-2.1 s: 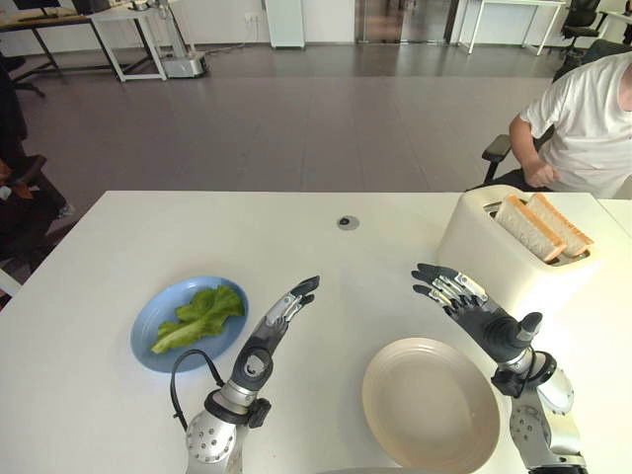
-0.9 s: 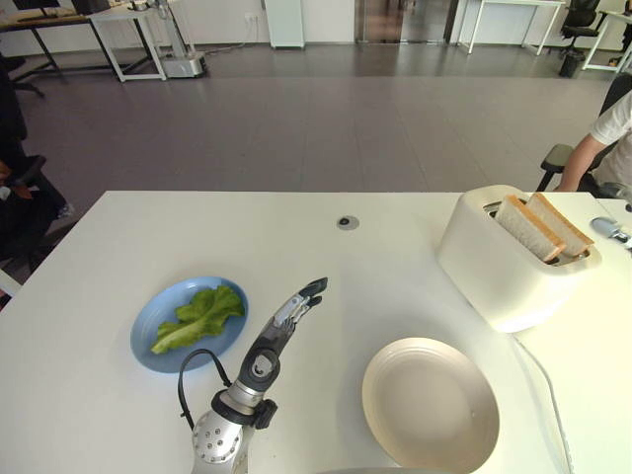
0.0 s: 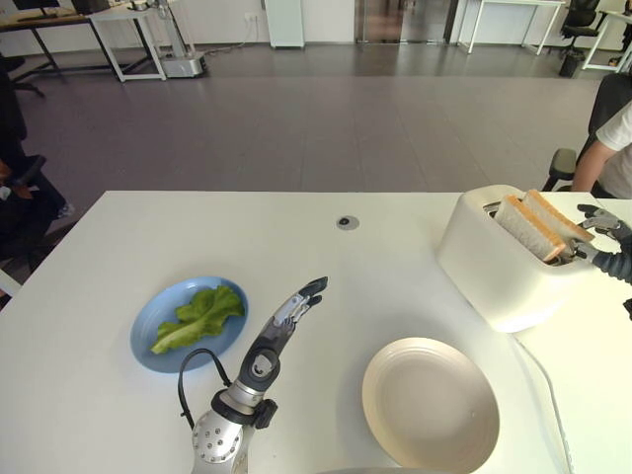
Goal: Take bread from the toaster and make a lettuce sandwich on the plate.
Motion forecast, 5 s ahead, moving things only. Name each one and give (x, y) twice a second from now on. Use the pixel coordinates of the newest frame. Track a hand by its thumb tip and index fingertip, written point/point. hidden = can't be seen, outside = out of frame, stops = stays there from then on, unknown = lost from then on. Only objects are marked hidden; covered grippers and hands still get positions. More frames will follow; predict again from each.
white bread slice: (554, 225) (583, 265) (448, 397) (446, 408) stops
white bread slice: (527, 233) (527, 233) (527, 233) (527, 233) (527, 233) (527, 233) (527, 233) (527, 233) (527, 233) (530, 229) (544, 207)
green lettuce leaf: (200, 318) (200, 318) (200, 318) (200, 318) (200, 318) (199, 322) (336, 353) (449, 382) (461, 398) stops
beige plate: (431, 406) (431, 406) (431, 406) (448, 412) stops
left robot hand: (263, 363)/(326, 278) (236, 349)/(259, 267) (178, 332)/(170, 272) (196, 335)/(172, 294) (180, 347)/(166, 322) (174, 352)/(168, 329) (303, 356)/(303, 333) (412, 368)/(416, 337) (433, 396)/(434, 337) (409, 380)/(415, 313) (396, 368)/(402, 299)
right robot hand: (572, 244)/(580, 225) (624, 240)/(600, 227) (459, 369)/(441, 347) (445, 327)/(415, 321) (451, 324)/(412, 320) (451, 327)/(410, 322) (471, 296)/(420, 297) (485, 271)/(427, 277) (497, 263)/(449, 254) (568, 221)/(562, 164) (590, 205)/(591, 171)

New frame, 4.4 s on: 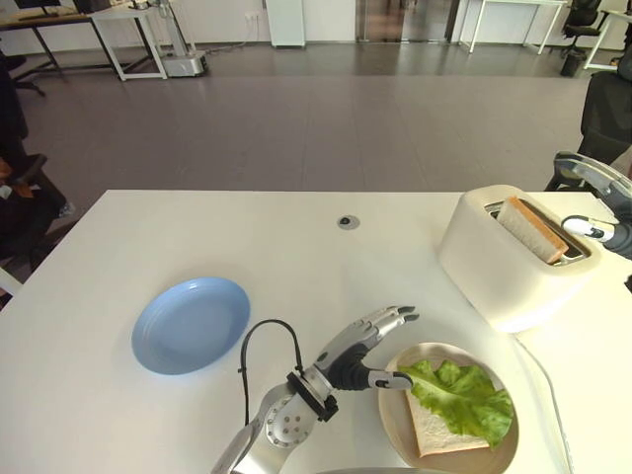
white bread slice: (449, 410) (449, 410) (449, 410) (449, 410) (445, 400) (444, 398) (444, 399) (445, 400) (418, 367) (391, 333) (368, 289)
white bread slice: (527, 233) (541, 211) (555, 190) (493, 363) (463, 394) (453, 391) (447, 388) (450, 387) (420, 353) (390, 319) (364, 276)
green lettuce leaf: (461, 398) (461, 398) (461, 398) (461, 398) (456, 393) (457, 393) (458, 394) (461, 393) (431, 359) (400, 325) (375, 281)
beige plate: (448, 412) (448, 412) (448, 412) (448, 412) (444, 407) (443, 406) (442, 406) (441, 405) (416, 369) (390, 333) (366, 289)
left robot hand: (412, 382)/(418, 316) (399, 370)/(404, 302) (386, 358)/(391, 288) (393, 429)/(413, 306) (437, 466)/(471, 371) (447, 472)/(482, 389) (447, 472)/(480, 393) (420, 468)/(459, 412) (396, 436)/(422, 394) (373, 404)/(386, 377) (353, 358)/(357, 331)
right robot hand: (564, 224)/(556, 162) (586, 208)/(585, 170) (607, 192)/(614, 178) (518, 330)/(505, 314) (482, 356)/(471, 342) (472, 353)/(462, 339) (465, 350)/(455, 335) (471, 325)/(450, 330) (454, 342)/(439, 340) (437, 358)/(427, 350) (419, 348)/(406, 332)

